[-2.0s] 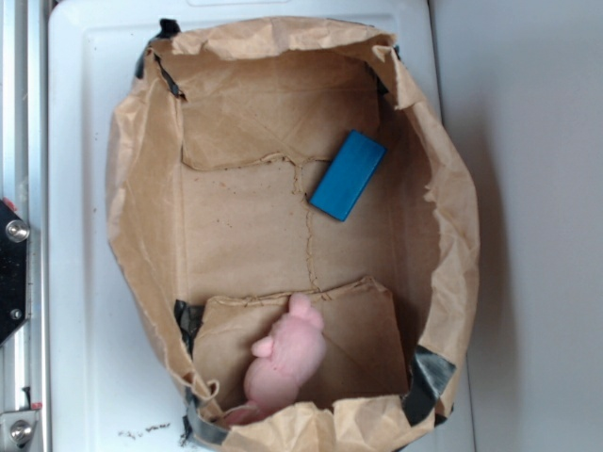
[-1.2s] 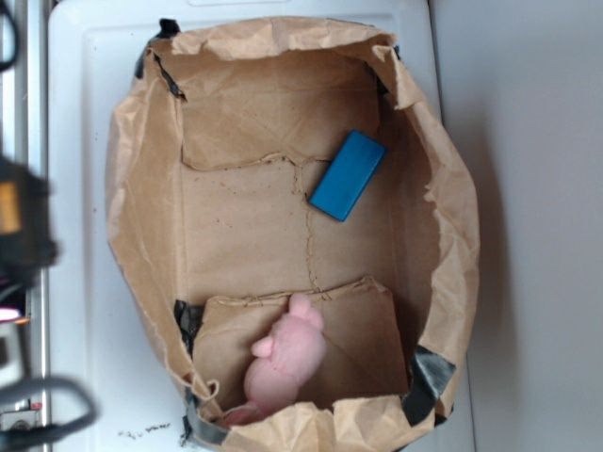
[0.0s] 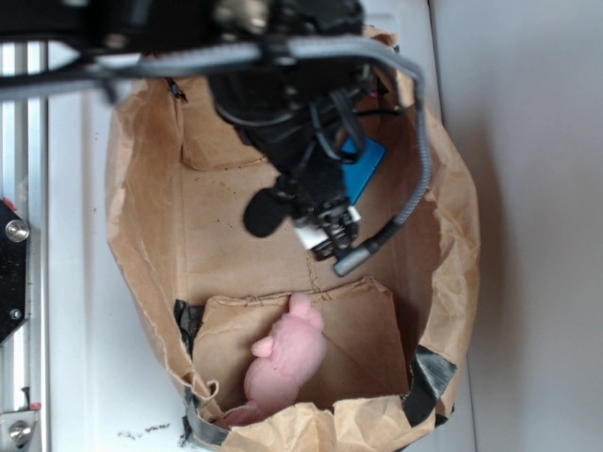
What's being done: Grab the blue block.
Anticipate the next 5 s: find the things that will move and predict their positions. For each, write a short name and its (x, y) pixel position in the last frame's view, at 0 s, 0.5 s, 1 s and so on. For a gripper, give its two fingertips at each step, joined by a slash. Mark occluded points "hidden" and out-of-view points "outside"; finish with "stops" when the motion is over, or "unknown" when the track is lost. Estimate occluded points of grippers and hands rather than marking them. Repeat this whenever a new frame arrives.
black robot gripper: (253, 132)/(311, 226) (272, 139)/(339, 220) (279, 144)/(349, 221) (286, 140)/(354, 212) (322, 121)/(383, 165) (323, 127)/(383, 170) (313, 147)/(369, 188) (288, 155)/(350, 210) (281, 158)/(348, 219) (291, 161)/(355, 216) (296, 171)/(354, 218)

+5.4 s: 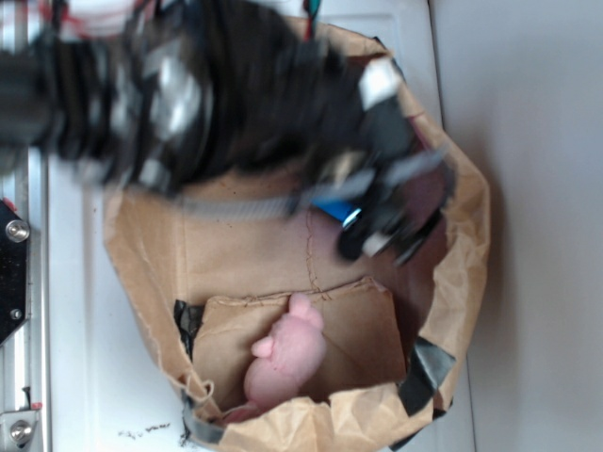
black robot gripper: (300, 179)/(353, 219) (296, 187)/(352, 229) (293, 195)/(351, 239) (294, 195)/(352, 241) (294, 195)/(352, 241) (293, 198)/(351, 243) (294, 200)/(351, 245) (284, 200)/(342, 244) (268, 200)/(326, 241) (286, 191)/(344, 236) (310, 175)/(365, 220)

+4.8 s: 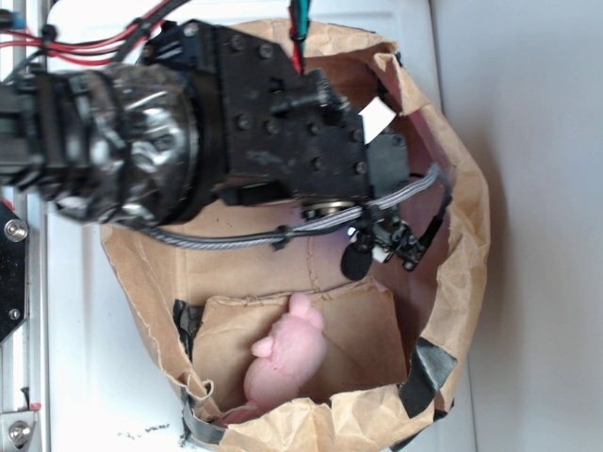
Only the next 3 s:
blue block: (347, 176) (349, 177) (354, 179) (353, 187) (348, 197) (316, 226) (298, 243)
black robot gripper: (298, 186)/(355, 233) (322, 171)/(368, 209) (336, 167)/(373, 197) (333, 174)/(370, 206) (325, 186)/(361, 218) (294, 206)/(325, 256) (275, 218)/(303, 278)

